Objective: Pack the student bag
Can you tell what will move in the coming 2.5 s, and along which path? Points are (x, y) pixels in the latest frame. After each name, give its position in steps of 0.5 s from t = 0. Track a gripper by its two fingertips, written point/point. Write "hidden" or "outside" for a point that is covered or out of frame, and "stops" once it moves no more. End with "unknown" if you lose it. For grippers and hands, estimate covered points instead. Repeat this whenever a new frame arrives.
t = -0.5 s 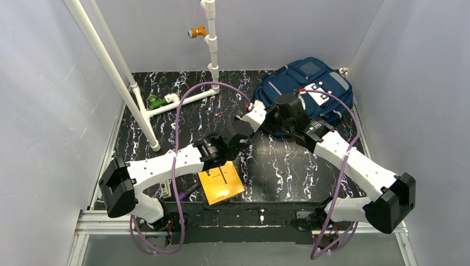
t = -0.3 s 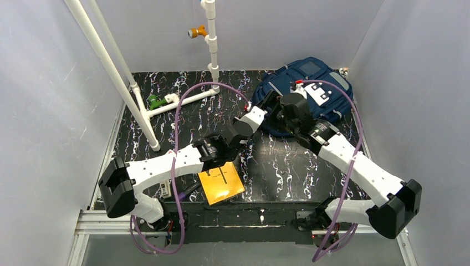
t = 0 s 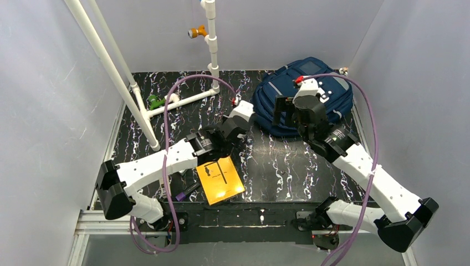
navy blue backpack: (303, 96) (303, 95) (303, 94) (302, 96) (284, 112) (278, 120)
dark Nineteen Eighty-Four book: hidden hidden (203, 123) (205, 123) (219, 128) (230, 124)
small blue book: hidden hidden hidden hidden (269, 112) (263, 120)
left gripper: (243, 120)/(250, 125) (220, 122)/(229, 125) (200, 123)/(211, 126) (201, 124)/(211, 127) (211, 129)/(213, 137) (217, 128)/(219, 135)
right gripper: (278, 101)/(276, 122) (265, 117)/(266, 129) (254, 132)/(258, 136) (256, 140)/(262, 143) (271, 96)/(277, 93) (269, 98)/(275, 96)

